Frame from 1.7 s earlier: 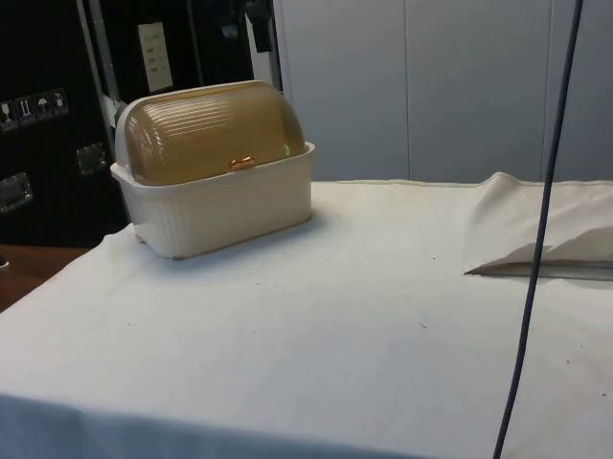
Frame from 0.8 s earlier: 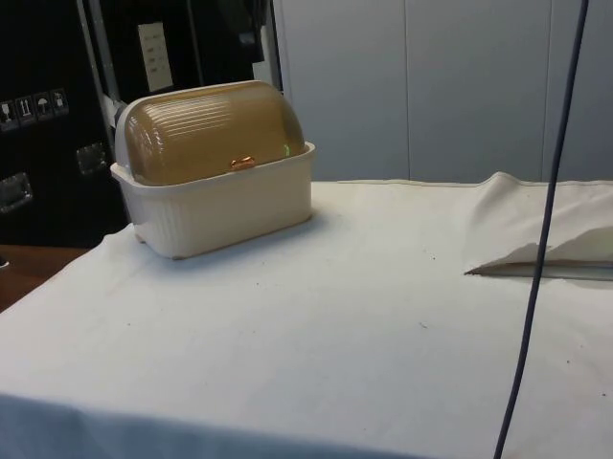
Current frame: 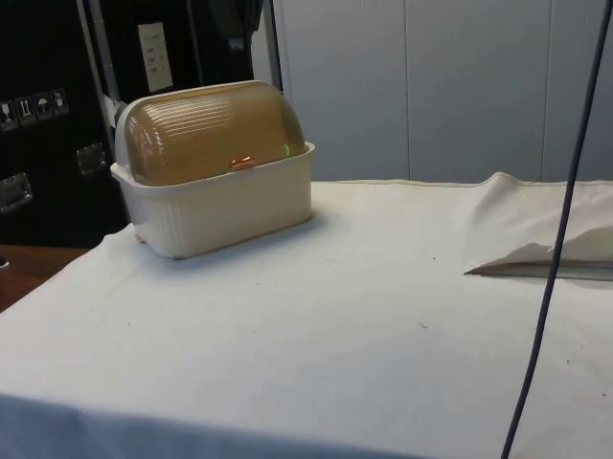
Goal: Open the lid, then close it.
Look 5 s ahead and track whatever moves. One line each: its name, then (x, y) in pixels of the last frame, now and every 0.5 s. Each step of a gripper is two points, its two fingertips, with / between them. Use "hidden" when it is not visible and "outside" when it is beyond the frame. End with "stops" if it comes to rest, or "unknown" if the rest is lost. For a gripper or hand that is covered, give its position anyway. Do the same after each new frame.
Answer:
black robot gripper: (242, 71)/(240, 68) (234, 83)/(235, 80) (230, 98)/(233, 95) (230, 120)/(233, 117) (232, 145)/(235, 142) (234, 157)/(237, 154) (234, 163)/(237, 160) (234, 168)/(237, 166) (234, 183)/(237, 180) (234, 193)/(237, 190) (234, 191)/(237, 188)

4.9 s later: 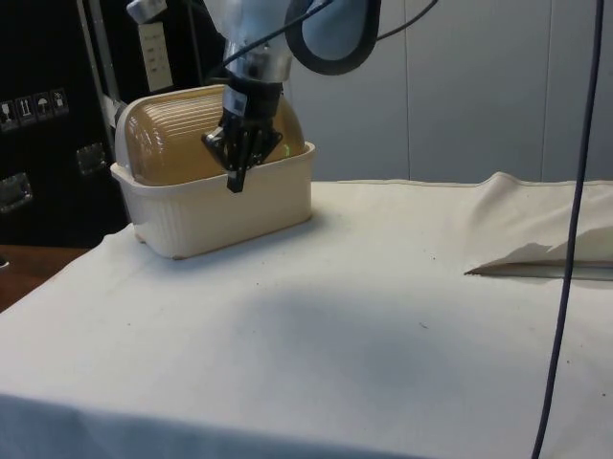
amber translucent box lid: (214, 133) (214, 133) (214, 133) (214, 133) (214, 133) (213, 133) (213, 132) (213, 132) (210, 129) (205, 125) (204, 120)
black robot gripper: (234, 191)/(237, 188) (235, 191)/(238, 188) (236, 190)/(239, 187) (243, 188)/(246, 185) (251, 186)/(254, 183) (255, 183)/(258, 180) (253, 178)/(255, 175) (251, 173)/(253, 170) (246, 165)/(248, 162) (239, 155)/(241, 152) (234, 138)/(236, 135)

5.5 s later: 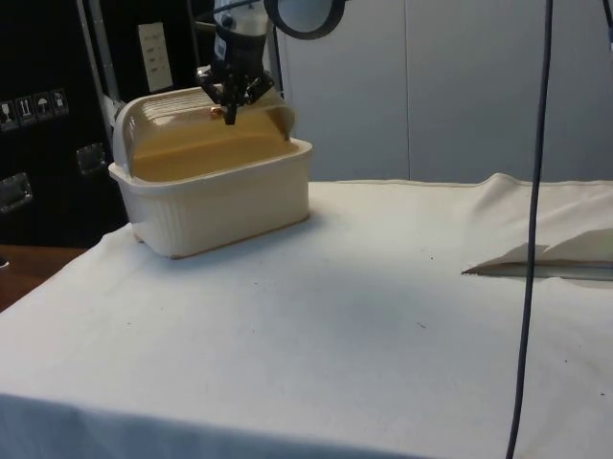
black robot gripper: (229, 123)/(231, 120) (223, 110)/(225, 107) (217, 102)/(219, 99) (216, 102)/(218, 99) (214, 96)/(216, 93) (212, 87)/(214, 85) (210, 79)/(212, 76) (206, 63)/(208, 60) (202, 57)/(203, 54) (199, 54)/(201, 51) (194, 53)/(196, 50)

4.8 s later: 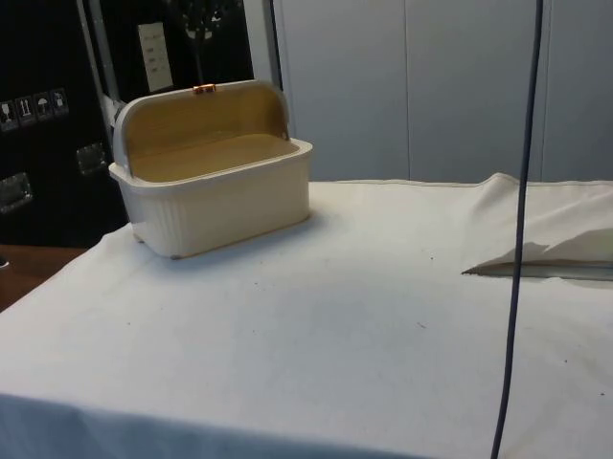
black robot gripper: (197, 53)/(199, 50) (190, 54)/(192, 51) (186, 65)/(188, 62) (189, 71)/(191, 68) (193, 77)/(195, 74) (196, 82)/(198, 79) (198, 87)/(200, 84) (200, 90)/(202, 87) (200, 92)/(202, 89) (198, 97)/(200, 94) (205, 106)/(207, 103)

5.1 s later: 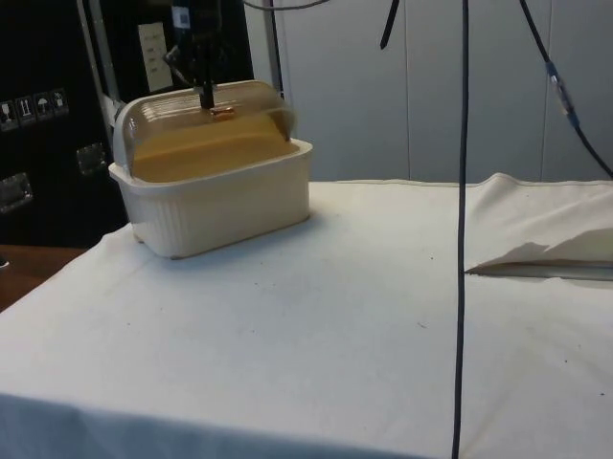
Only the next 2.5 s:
amber translucent box lid: (206, 117) (209, 123) (212, 130) stops
black robot gripper: (207, 108)/(209, 105) (219, 120)/(221, 117) (231, 132)/(233, 129) (241, 139)/(243, 136) stops

